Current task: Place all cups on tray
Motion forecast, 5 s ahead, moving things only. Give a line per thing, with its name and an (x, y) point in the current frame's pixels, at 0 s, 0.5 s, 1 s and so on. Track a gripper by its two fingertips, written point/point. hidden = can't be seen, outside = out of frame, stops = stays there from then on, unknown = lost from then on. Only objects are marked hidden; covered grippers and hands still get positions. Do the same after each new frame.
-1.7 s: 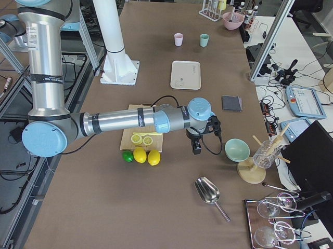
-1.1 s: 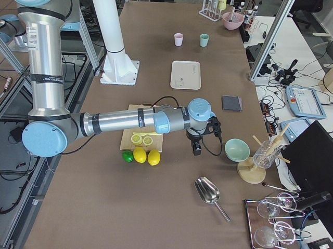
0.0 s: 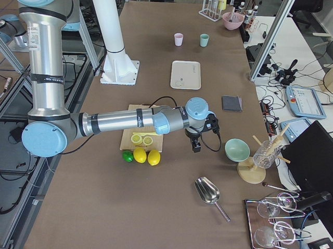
white cup: hidden hidden hidden (176, 116) (180, 102) (183, 89) (181, 83) (180, 79) hidden hidden hidden
pink cup: (178, 39) (178, 39) (178, 39) (178, 39) (178, 39) (178, 39) (178, 40) (178, 43) (179, 50) (181, 57) (182, 60)
robot's left gripper: outside outside/(189, 2) (188, 8)/(187, 12) (186, 13)/(186, 18) (183, 20)/(182, 25) (180, 28)/(179, 32) (178, 33)/(177, 36) (178, 36)/(178, 36) (182, 40)/(182, 41) (181, 52)/(181, 52) (183, 59)/(183, 59)
robot's right gripper: (189, 133)/(194, 149) (187, 122)/(191, 136) (182, 114)/(185, 127) (177, 115)/(179, 125) (181, 110)/(182, 111) (187, 90)/(187, 90) (185, 80)/(185, 81) (183, 79)/(184, 80) (188, 72)/(189, 81) (201, 88)/(204, 100) (209, 109)/(212, 121)

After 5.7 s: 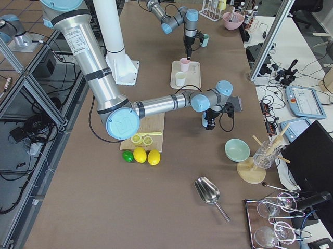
blue cup: (209, 119) (209, 108) (204, 97) (196, 85) (193, 79) stops
green cup: (204, 40) (204, 40) (204, 40) (204, 40) (204, 41) (204, 42) (201, 49) (198, 57) (196, 61) stops
robot's left gripper: (186, 53)/(188, 59) (193, 39)/(193, 45) (198, 24)/(197, 30) (204, 24)/(203, 30) (205, 30)/(205, 36) (202, 38)/(202, 40) (205, 40)/(205, 40) (197, 54)/(197, 54) (195, 58)/(195, 59) (200, 44)/(202, 49) (204, 18)/(204, 23)
robot's right gripper: (206, 119)/(208, 129) (209, 115)/(209, 116) (204, 93)/(204, 94) (195, 82)/(195, 82) (193, 80)/(193, 83) (202, 72)/(201, 82) (208, 74)/(207, 86) (210, 90)/(210, 103) (210, 97)/(211, 110) (212, 99)/(213, 113) (214, 113)/(217, 127)

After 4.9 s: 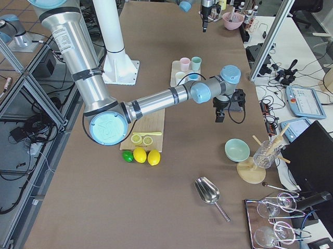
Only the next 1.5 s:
robot's left gripper: (203, 25)/(204, 31) (204, 2)/(201, 8) outside outside
robot's right gripper: (215, 108)/(217, 122) (211, 126)/(215, 142) (207, 138)/(211, 153) (206, 139)/(210, 155)

